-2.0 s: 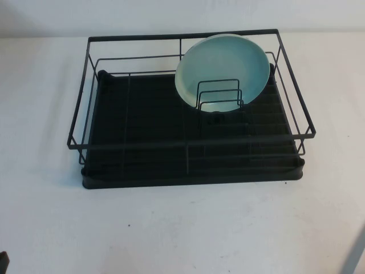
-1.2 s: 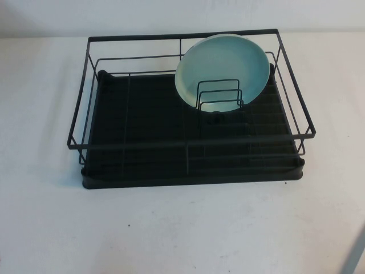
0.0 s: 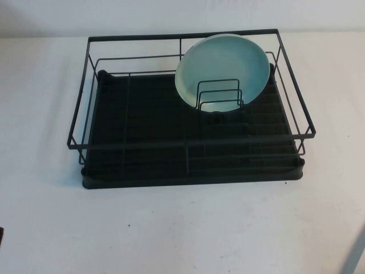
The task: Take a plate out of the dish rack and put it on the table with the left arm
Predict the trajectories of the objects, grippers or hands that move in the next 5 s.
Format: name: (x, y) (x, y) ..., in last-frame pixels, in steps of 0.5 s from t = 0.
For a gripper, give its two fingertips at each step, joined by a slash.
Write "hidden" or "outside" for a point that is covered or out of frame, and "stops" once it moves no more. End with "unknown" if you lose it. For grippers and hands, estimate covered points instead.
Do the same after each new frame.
light teal plate: (222, 73) (222, 73) (222, 73) (222, 73) (222, 73) (222, 73) (222, 73) (223, 71) (241, 41) (238, 39) (234, 31)
robot's left gripper: outside (5, 215)/(5, 215) (54, 53)/(54, 53) (146, 12)/(153, 21) outside/(206, 21) (216, 14)/(233, 41) (210, 30)/(224, 48) (216, 30)/(219, 34) (219, 5)/(220, 7) (216, 3)/(217, 5) outside

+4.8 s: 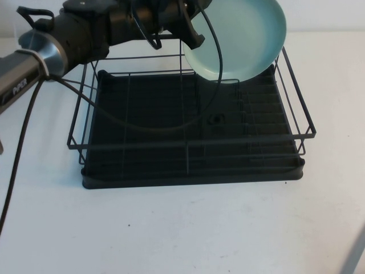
light teal plate: (234, 34) (233, 26) (215, 52) (203, 119) (199, 215) (196, 243) (198, 247) stops
robot's left gripper: outside outside outside (177, 63)/(178, 63) (177, 183)/(177, 183) (170, 182)/(170, 182) (174, 195)/(175, 196) (156, 169)/(168, 183) (97, 121)/(98, 121) (69, 152)/(70, 152) (31, 176)/(31, 176)

